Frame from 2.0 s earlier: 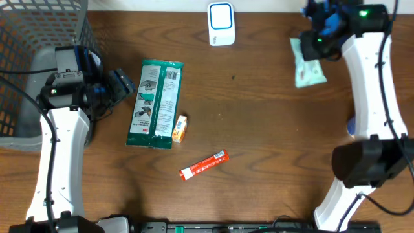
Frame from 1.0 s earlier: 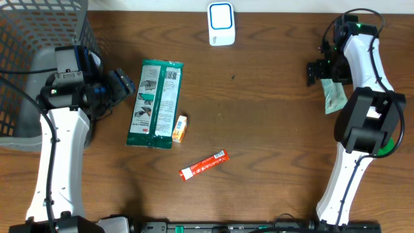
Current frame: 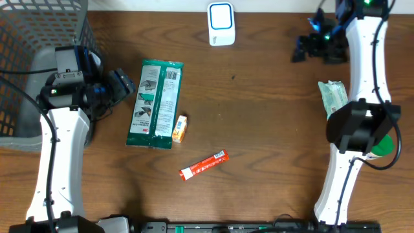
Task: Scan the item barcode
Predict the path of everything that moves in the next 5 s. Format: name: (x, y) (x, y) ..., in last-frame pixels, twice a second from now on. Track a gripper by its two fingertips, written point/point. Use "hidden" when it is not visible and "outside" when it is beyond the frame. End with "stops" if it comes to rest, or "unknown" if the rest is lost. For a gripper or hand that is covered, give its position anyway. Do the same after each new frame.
robot's right gripper: (287, 59)/(315, 62) (226, 65)/(250, 68) (188, 91)/(218, 88) (178, 100)/(206, 98) (185, 122)/(211, 117) (208, 127)/(208, 127) (235, 146)/(235, 146) (211, 160)/(222, 164) (202, 157)/(213, 163) (192, 157)/(212, 167) (184, 155)/(199, 163)

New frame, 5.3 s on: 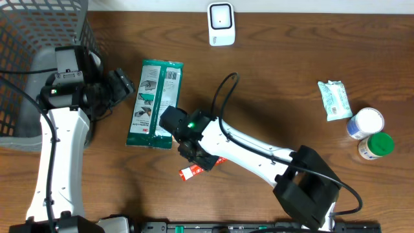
red stick sachet: (204, 165) (204, 165) (212, 162) (220, 159) (226, 156) (226, 156) (226, 156) (226, 156) (223, 151) (216, 138) (215, 135)
robot's right gripper: (194, 156)/(206, 164) (203, 158)/(213, 165) (217, 157)/(220, 159) (236, 117)/(245, 121) (219, 126)/(236, 129) (221, 146)/(240, 157) (220, 146)/(239, 158) (215, 142)/(233, 153) (210, 144)/(227, 154) (203, 131)/(218, 135) (207, 130)/(226, 131)

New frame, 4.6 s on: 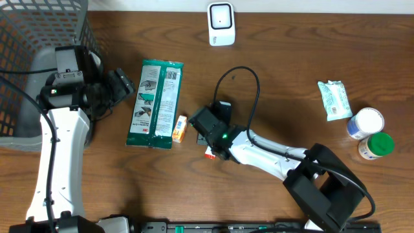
red stick sachet: (215, 135) (215, 135) (215, 135) (223, 138) (226, 139) (226, 139) (222, 135) (220, 131) (217, 126) (215, 123) (215, 123)
robot's right gripper: (203, 129)/(218, 132) (205, 125)/(227, 127) (208, 130)/(231, 134) (219, 132)/(228, 133) (226, 125)/(241, 123) (212, 138)/(232, 142) (222, 133)/(226, 134) (205, 122)/(219, 109) (205, 112)/(225, 94) (211, 118)/(224, 113) (177, 119)/(191, 116)

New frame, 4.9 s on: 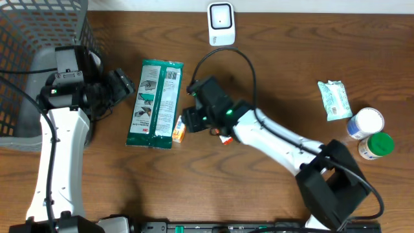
small orange box: (180, 129) hidden hidden (192, 133) hidden hidden hidden (212, 36) (220, 9) (223, 12) (226, 14)
robot's right gripper: (181, 119)/(196, 115) (163, 131)/(169, 129) (184, 129)/(190, 127) (176, 117)/(190, 111) (184, 135)/(193, 130) (191, 134)/(192, 134) (179, 119)/(179, 119) (222, 26)/(222, 26) outside (231, 8)/(231, 8) (230, 13)/(230, 13)

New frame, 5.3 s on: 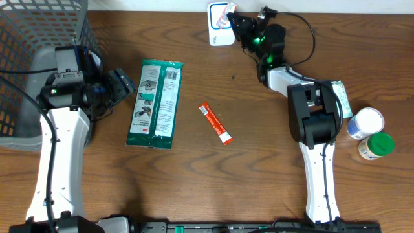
small orange box: (226, 15) (224, 17) (217, 19) (264, 45) (320, 119) (334, 127) (340, 129) stops
robot's left gripper: (111, 100)/(132, 84) (111, 100)/(132, 84) (111, 100)/(132, 84) (111, 100)/(132, 84) (111, 100)/(132, 84) (111, 100)/(132, 84) (111, 100)/(132, 84) (111, 100)/(132, 84) (116, 100)/(133, 87) (177, 96)/(195, 92) (208, 126)/(223, 123)
robot's right gripper: (229, 15)/(229, 15) (226, 17)/(226, 17) (222, 17)/(222, 17) (272, 52)/(272, 52) (315, 110)/(315, 110) (307, 117)/(340, 116) (303, 113)/(336, 111) (299, 104)/(332, 105) (327, 87)/(361, 94) stops

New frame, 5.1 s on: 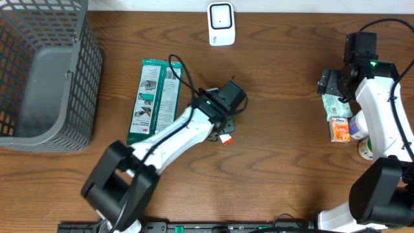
red stick sachet: (215, 123) (215, 123) (215, 123) (218, 120) (210, 119) (209, 119) (209, 119) (205, 114) (197, 100) (209, 105) (214, 120)
robot's left gripper: (210, 127)/(222, 125) (211, 130)/(218, 128) (211, 131)/(218, 129) (211, 130)/(220, 127) (207, 124)/(208, 124) (193, 115)/(204, 115) (205, 129)/(219, 132) (208, 128)/(209, 129) (192, 108)/(193, 108) (204, 119)/(205, 121) (203, 111)/(221, 130)

